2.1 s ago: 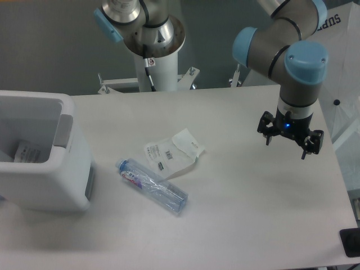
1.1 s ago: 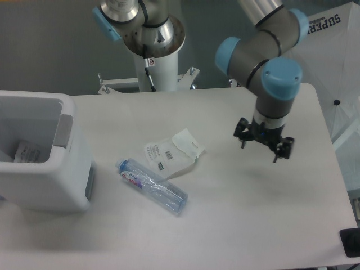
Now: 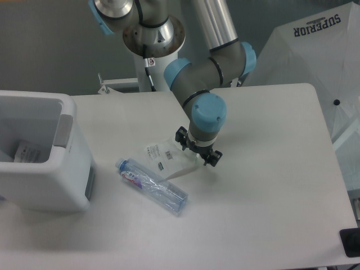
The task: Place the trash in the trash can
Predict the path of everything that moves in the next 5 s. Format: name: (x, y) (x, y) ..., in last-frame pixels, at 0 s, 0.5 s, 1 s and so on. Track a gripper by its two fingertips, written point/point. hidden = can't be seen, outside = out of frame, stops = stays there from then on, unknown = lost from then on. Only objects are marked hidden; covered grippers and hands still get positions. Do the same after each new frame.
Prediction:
white plastic wrapper: (174, 154) (170, 152) (178, 154) (177, 150) (143, 127) (95, 110) (40, 95) (37, 114) (40, 138) (42, 154) (42, 154)
gripper: (207, 163)/(185, 147) (193, 156)/(193, 156) (204, 154)/(204, 154) (207, 143)/(207, 143) (177, 116)/(177, 116) (122, 91)/(122, 91) (62, 92)/(62, 92) (45, 121)/(42, 118) (59, 129)/(29, 102) (129, 147)/(92, 127) (188, 171)/(152, 161)

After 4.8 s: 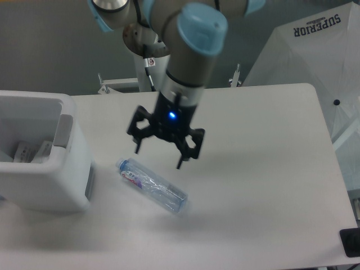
clear plastic bottle: (152, 186) (152, 186) (152, 186) (152, 185) (151, 185) (150, 185) (156, 182) (163, 189) (164, 204) (133, 202) (60, 166)
gripper: (179, 164)/(141, 150) (203, 177)/(169, 180) (191, 189)/(161, 197) (187, 189)/(159, 201) (185, 188)/(158, 201) (185, 191)/(159, 205) (179, 196)/(165, 203) (185, 207)/(170, 214) (191, 220)/(171, 228) (166, 222)/(138, 226) (88, 165)/(49, 155)

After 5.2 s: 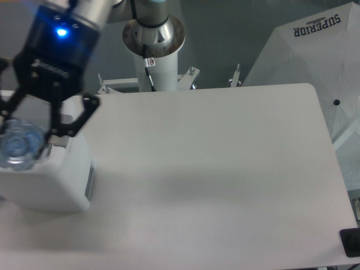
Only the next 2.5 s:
clear plastic bottle: (21, 143) (5, 137) (20, 138) (36, 147) (37, 157) (39, 161)
gripper: (40, 152)/outside outside (12, 146)/outside (27, 136)/outside (81, 143)/(33, 123) (205, 154)/(163, 147)

